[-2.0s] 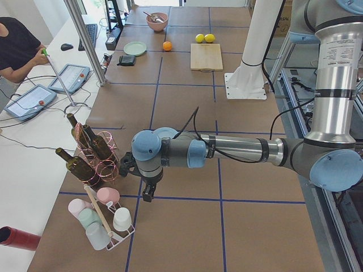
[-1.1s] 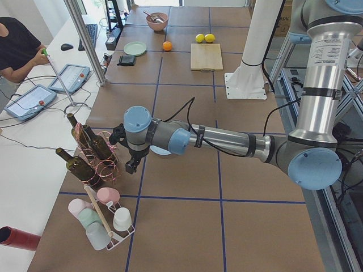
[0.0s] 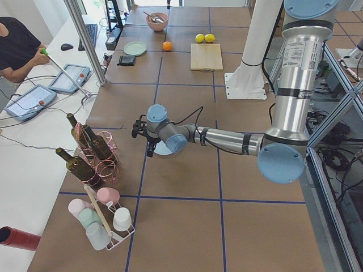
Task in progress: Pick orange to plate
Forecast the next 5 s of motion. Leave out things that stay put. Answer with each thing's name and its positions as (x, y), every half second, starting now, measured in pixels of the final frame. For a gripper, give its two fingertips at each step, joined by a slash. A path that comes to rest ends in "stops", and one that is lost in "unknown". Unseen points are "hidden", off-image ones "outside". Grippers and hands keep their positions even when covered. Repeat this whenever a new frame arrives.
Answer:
light blue plate: (164, 141) (164, 141) (164, 141) (164, 141) (165, 137) (168, 126) (171, 112) (172, 95) (173, 80) (173, 82) (173, 84)
left gripper: (148, 156)/(151, 157) (153, 158)/(156, 159) (155, 157)/(159, 158) (157, 155)/(160, 156) (159, 151)/(162, 152) (161, 143)/(164, 144) (163, 129)/(166, 131) (168, 108)/(170, 110) (172, 90)/(174, 92) (172, 92)/(174, 94) (172, 94)/(174, 96)
right gripper: (168, 9)/(169, 8) (167, 10)/(169, 9) (167, 10)/(168, 9) (167, 10)/(168, 9) (167, 10)/(168, 10) (167, 12)/(168, 11) (167, 17)/(168, 16) (166, 27)/(167, 26) (166, 37)/(167, 36) (166, 41)/(167, 39) (167, 45)/(167, 43)

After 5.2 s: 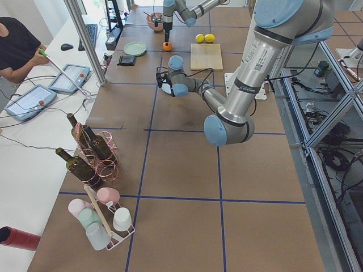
orange: (167, 46) (167, 46) (167, 46) (165, 47) (164, 45) (162, 43) (166, 56) (169, 67) (171, 73) (172, 79) (173, 83)
left gripper: (172, 95)/(174, 96) (172, 95)/(174, 96) (172, 95)/(175, 97) (172, 95)/(174, 97) (171, 97)/(173, 98) (169, 99)/(172, 100) (164, 116)/(167, 117) (159, 132)/(163, 132) (157, 139)/(161, 141) (155, 147)/(159, 149) (150, 157)/(154, 158)
right gripper: (167, 47)/(167, 44) (166, 48)/(167, 45) (166, 48)/(166, 45) (164, 48)/(165, 45) (162, 46)/(163, 43) (161, 44)/(162, 41) (163, 57)/(165, 53) (166, 67)/(169, 64) (168, 69)/(171, 66) (171, 71)/(172, 68) (170, 58)/(172, 56)

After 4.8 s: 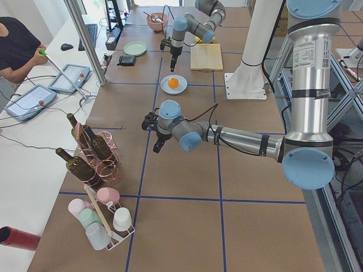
left gripper: (154, 151)/(158, 153) (146, 163)/(151, 165) (145, 176)/(150, 178) (145, 190)/(150, 191) (148, 200)/(153, 201) (151, 206)/(157, 207) stops
right gripper: (172, 72)/(173, 70) (169, 42)/(170, 40) outside outside outside outside outside outside outside outside outside

